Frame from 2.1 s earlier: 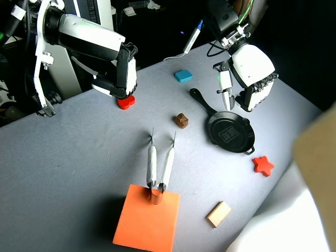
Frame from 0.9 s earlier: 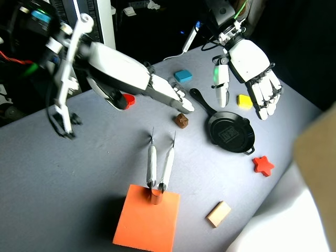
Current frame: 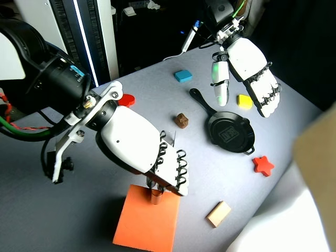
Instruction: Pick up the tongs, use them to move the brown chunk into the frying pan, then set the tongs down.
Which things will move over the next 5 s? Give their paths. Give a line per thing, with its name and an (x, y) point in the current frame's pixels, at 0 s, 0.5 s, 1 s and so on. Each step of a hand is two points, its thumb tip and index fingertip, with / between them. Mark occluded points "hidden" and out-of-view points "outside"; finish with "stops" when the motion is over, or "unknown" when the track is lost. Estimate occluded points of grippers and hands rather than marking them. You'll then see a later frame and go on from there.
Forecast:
metal tongs with white handles: (160, 167) (160, 167) (160, 167) (160, 167) (160, 167) (159, 166) (158, 161) (157, 154) (157, 146) (157, 127) (159, 111)
orange box: (147, 218) (147, 218) (147, 218) (147, 218) (147, 218) (146, 218) (144, 219) (141, 221) (139, 223) stops
left robot hand: (141, 169)/(182, 194) (132, 160)/(200, 193) (136, 158)/(201, 186) (136, 163)/(201, 191) (136, 170)/(198, 196) (139, 173)/(189, 198) (141, 169)/(178, 194) (142, 163)/(169, 186) (143, 157)/(159, 179) (140, 139)/(153, 164) (141, 121)/(153, 146)
right robot hand: (223, 106)/(265, 116) (223, 104)/(264, 115) (223, 105)/(264, 115) (222, 105)/(262, 116) (219, 105)/(260, 117) (219, 105)/(260, 116) (220, 104)/(260, 115) (220, 104)/(260, 115) (221, 104)/(260, 115) (229, 102)/(268, 110) (240, 99)/(279, 106)

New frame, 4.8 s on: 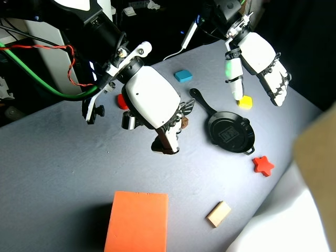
metal tongs with white handles: (159, 111) (160, 110) (165, 113) (169, 117) (169, 121) (166, 124) (162, 128) (166, 125) stops
left robot hand: (141, 122)/(154, 148) (142, 121)/(152, 144) (149, 124)/(159, 146) (154, 129)/(163, 149) (152, 134)/(162, 153) (149, 138)/(159, 157) (145, 141)/(154, 159) (150, 139)/(159, 158) (152, 138)/(162, 158) (150, 140)/(160, 159) (151, 139)/(161, 161)
right robot hand: (238, 99)/(278, 105) (244, 100)/(281, 107) (246, 101)/(283, 107) (247, 101)/(284, 107) (246, 101)/(282, 107) (245, 101)/(281, 108) (244, 101)/(281, 109) stops

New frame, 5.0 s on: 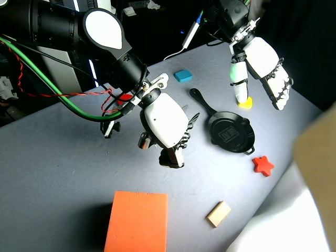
left robot hand: (151, 139)/(161, 161) (150, 133)/(161, 156) (150, 133)/(161, 156) (149, 134)/(159, 155) (149, 135)/(158, 154) (148, 135)/(156, 153) (147, 137)/(150, 153) (148, 136)/(152, 153) (149, 135)/(152, 153) (148, 131)/(149, 145) (147, 127)/(146, 137)

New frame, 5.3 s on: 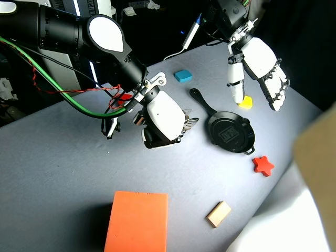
metal tongs with white handles: (166, 119) (188, 112) (213, 122) (215, 130) (214, 130) (215, 125) (210, 122) (195, 132) (179, 142) (174, 147) (176, 148)
brown chunk: (185, 120) hidden hidden hidden hidden hidden hidden hidden (226, 132) stops
left robot hand: (146, 124)/(144, 132) (170, 115)/(167, 126) (197, 126)/(196, 137) (200, 134)/(198, 146) (199, 136)/(200, 154) (202, 134)/(207, 153) (198, 131)/(206, 151) (182, 137)/(192, 157) (165, 143)/(177, 163) (161, 144)/(189, 164) (160, 142)/(202, 162)
right robot hand: (238, 102)/(275, 110) (240, 102)/(277, 110) (251, 102)/(290, 108) (254, 106)/(295, 112) (253, 106)/(294, 112) (252, 106)/(293, 112) (248, 106)/(289, 113) (243, 106)/(284, 114) (237, 106)/(279, 115) (221, 105)/(262, 120) (199, 105)/(237, 125)

